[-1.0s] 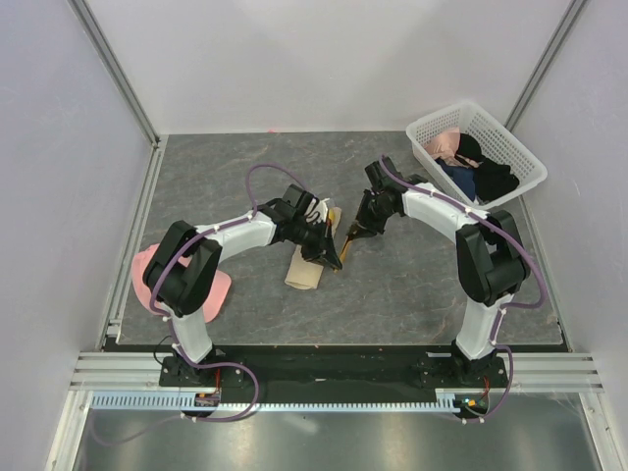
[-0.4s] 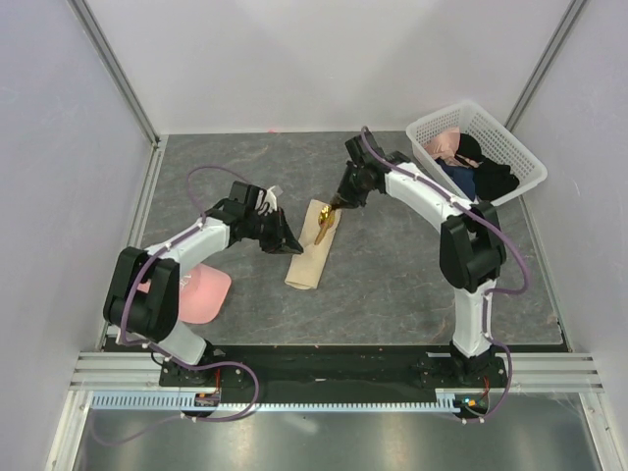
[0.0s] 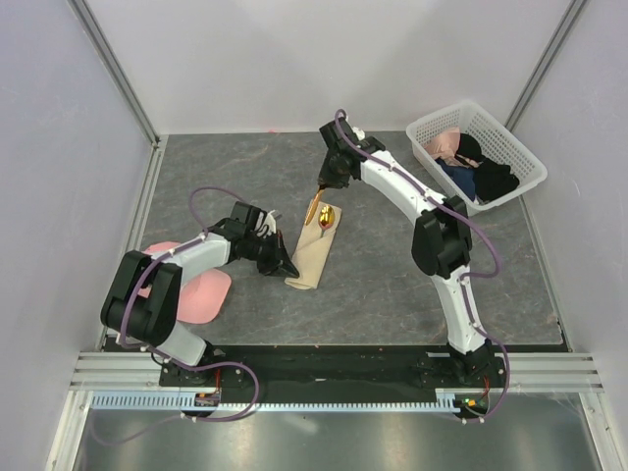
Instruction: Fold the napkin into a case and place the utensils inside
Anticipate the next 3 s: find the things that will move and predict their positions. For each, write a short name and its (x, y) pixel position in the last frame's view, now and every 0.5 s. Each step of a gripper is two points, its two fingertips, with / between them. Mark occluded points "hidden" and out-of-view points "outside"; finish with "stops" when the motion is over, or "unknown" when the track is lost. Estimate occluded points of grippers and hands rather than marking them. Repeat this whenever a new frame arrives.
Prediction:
gold knife: (314, 206) (315, 216) (313, 225) (313, 231) (312, 238) (311, 243) (310, 246)
robot's right gripper: (322, 184)/(326, 185) (322, 194)/(326, 195) (318, 204)/(322, 205) (317, 213)/(321, 214) (315, 225)/(319, 226) (314, 232)/(318, 233) (314, 236)/(317, 238)

